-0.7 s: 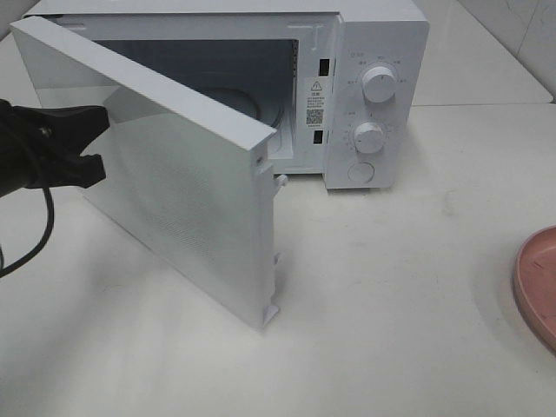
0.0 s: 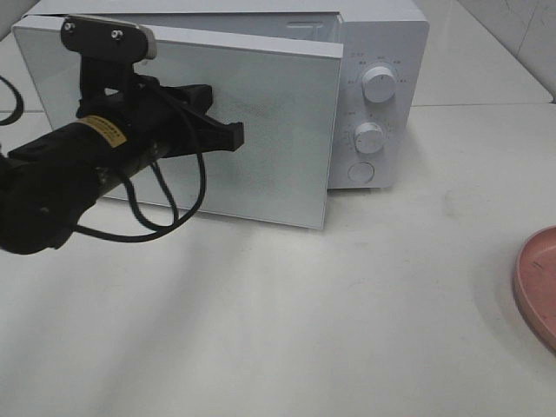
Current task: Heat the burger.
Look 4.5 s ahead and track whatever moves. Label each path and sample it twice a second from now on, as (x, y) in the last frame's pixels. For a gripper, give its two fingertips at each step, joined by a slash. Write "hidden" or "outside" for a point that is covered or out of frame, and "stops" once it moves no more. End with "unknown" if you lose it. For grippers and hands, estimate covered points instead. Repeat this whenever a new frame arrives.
white microwave door: (186, 124) (187, 116) (188, 107) stops
black robot gripper: (210, 96)/(214, 116) (247, 102)/(260, 118) (284, 108)/(307, 119) (287, 146)/(304, 167) (269, 258)/(260, 276) (122, 216)/(110, 234) outside outside outside outside

